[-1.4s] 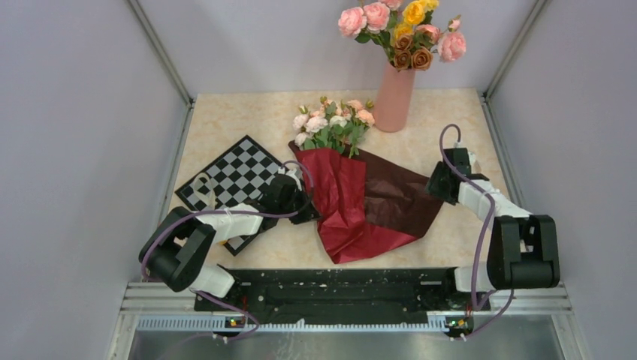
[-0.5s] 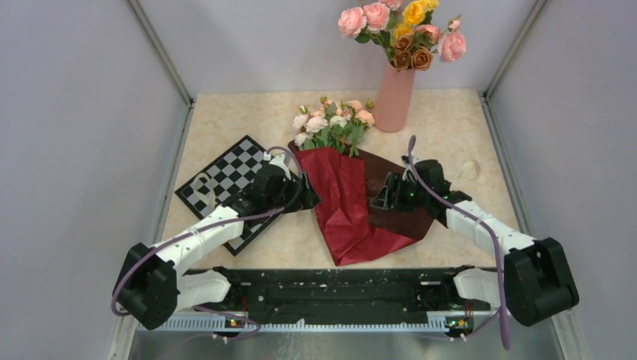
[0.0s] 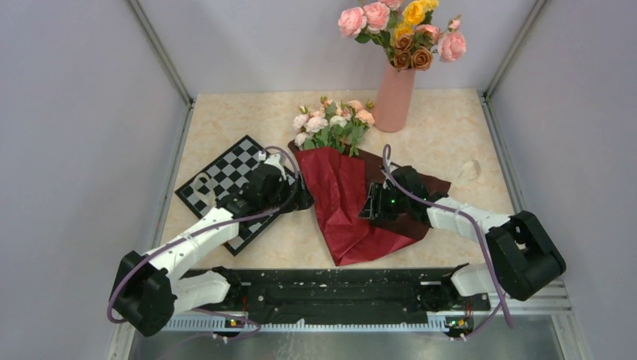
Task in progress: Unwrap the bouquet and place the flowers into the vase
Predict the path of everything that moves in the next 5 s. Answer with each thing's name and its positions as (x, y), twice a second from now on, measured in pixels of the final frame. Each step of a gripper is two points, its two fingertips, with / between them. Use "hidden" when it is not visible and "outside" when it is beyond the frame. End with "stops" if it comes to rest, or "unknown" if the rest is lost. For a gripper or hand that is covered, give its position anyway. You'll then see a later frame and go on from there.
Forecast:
red and maroon wrapping paper: (365, 202) (361, 201) (356, 201) (352, 201) (350, 202) (350, 202) (347, 202) (344, 202) (341, 202) (340, 202) (337, 197)
robot's left gripper: (289, 203)/(314, 199) (281, 190)/(305, 185) (266, 189)/(290, 183) (255, 196)/(279, 186) (258, 200)/(281, 190) (275, 183)/(302, 180) (295, 182)/(321, 181) (306, 205)/(330, 200) (317, 205)/(339, 201) (305, 213)/(328, 209) (291, 219)/(314, 216)
robot's right gripper: (360, 215)/(368, 216) (356, 210)/(356, 210) (321, 204)/(321, 204) (296, 220)/(301, 218) (301, 209)/(316, 201) (329, 228)/(345, 223) (336, 237)/(349, 233) (337, 237)/(348, 234) (337, 237)/(347, 234) (336, 237)/(347, 234) (336, 231)/(346, 228)

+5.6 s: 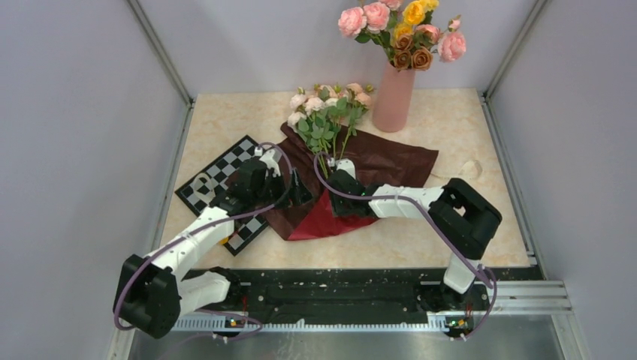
red and maroon wrapping paper: (333, 180) (333, 179) (333, 179) (333, 179) (333, 179) (333, 179) (334, 180) (336, 183) (342, 197) stops
robot's left gripper: (292, 199)/(313, 196) (308, 201)/(326, 200) (310, 200)/(328, 199) (311, 206)/(325, 205) (318, 211)/(325, 210) (324, 217)/(329, 219) (330, 227)/(334, 229) (330, 232)/(335, 237) (328, 222)/(337, 229) (325, 238)/(338, 241) (318, 247)/(332, 250)
robot's right gripper: (336, 208)/(346, 205) (336, 194)/(354, 189) (366, 186)/(385, 185) (368, 185)/(386, 183) (368, 183)/(386, 182) (364, 184)/(381, 182) (353, 175)/(368, 174) (345, 206)/(356, 205) (347, 245)/(357, 243) (349, 253)/(360, 251) (354, 253)/(365, 252)

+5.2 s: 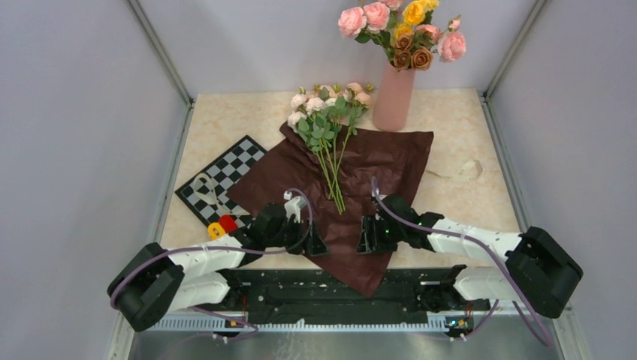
robot's left gripper: (314, 248)/(329, 250) (312, 234)/(330, 236) (309, 219)/(329, 219) (298, 229)/(319, 227) (297, 214)/(320, 211) (294, 185)/(317, 181) (324, 164)/(342, 159) (330, 168)/(344, 164) (333, 170)/(340, 168) (335, 170)/(335, 170) (336, 158)/(336, 158)
robot's right gripper: (359, 250)/(371, 250) (376, 229)/(391, 231) (378, 205)/(393, 208) (397, 200)/(413, 205) (399, 189)/(415, 194) (376, 181)/(389, 184) (373, 178)/(385, 181) (373, 193)/(384, 197) stops

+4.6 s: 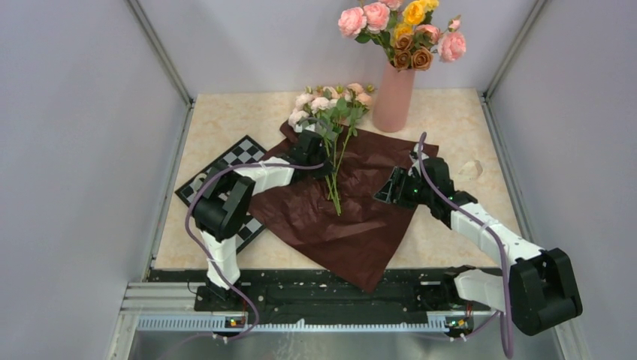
blush-white flower stem: (324, 136) (329, 124) (349, 126) (365, 130) (379, 106) (391, 81) (385, 40) (390, 14) (392, 5) stops
robot's left gripper: (334, 169)/(334, 169) (337, 159)/(337, 159) (358, 188)/(358, 188) (363, 200)/(363, 200) (359, 195)/(369, 204) (303, 164)/(328, 171) (229, 161)/(259, 158) (212, 171)/(243, 166) stops
robot's right gripper: (375, 196)/(387, 199) (373, 191)/(387, 195) (361, 160)/(369, 156) (356, 159)/(359, 156) (359, 158)/(359, 158) (384, 116)/(384, 116) (379, 69)/(379, 69) (382, 27)/(382, 27) (381, 13)/(381, 13) (386, 2)/(386, 2) (385, 7)/(386, 7)

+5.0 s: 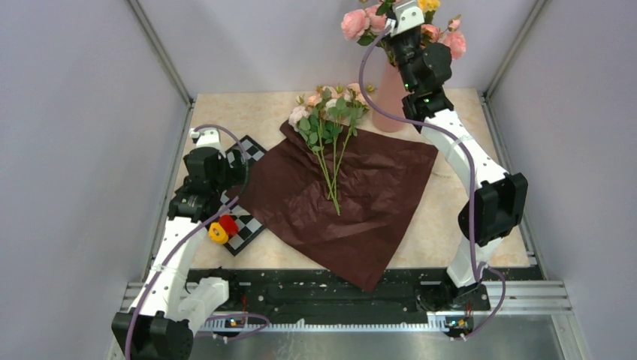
blush-white flower stem: (395, 8) (391, 22) (386, 36) (376, 46) (371, 52) stops
robot's left gripper: (211, 172)/(241, 167) (211, 173)/(242, 168) (212, 173)/(243, 168) (212, 173)/(243, 168) (213, 173)/(243, 168) (216, 173)/(245, 169) (237, 173)/(264, 170) (295, 181)/(318, 178) (319, 163)/(333, 161) (323, 153)/(333, 151) (319, 153)/(328, 152)
robot's right gripper: (386, 6)/(386, 6) (384, 33)/(384, 33) (388, 45)/(388, 45) (381, 54)/(389, 50) (373, 63)/(389, 56) (363, 73)/(388, 60) (362, 99)/(389, 85) (372, 134)/(396, 128) (372, 166)/(393, 163) (374, 168)/(394, 165) (375, 170)/(395, 168)

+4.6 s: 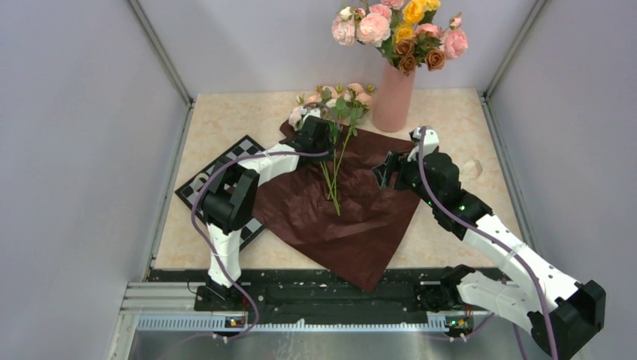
peach flower stem: (329, 137) (329, 137) (329, 137) (329, 137) (328, 137) (325, 123) (327, 115) (344, 126) (357, 135) stops
robot's left gripper: (321, 154)/(331, 152) (320, 153)/(328, 152) (322, 155)/(328, 154) (325, 154)/(325, 154) (325, 155)/(325, 155) (325, 137)/(325, 137) (326, 146)/(326, 146) (334, 176)/(334, 176) (343, 189)/(343, 189) stops
robot's right gripper: (374, 168)/(395, 165) (375, 170)/(395, 168) (375, 171)/(396, 168) (376, 171)/(396, 168) (376, 172)/(397, 169) (377, 172)/(398, 169) (364, 171)/(384, 164) (344, 171)/(355, 164) (340, 160)/(345, 154) (342, 155)/(343, 154) (343, 153)/(343, 153)

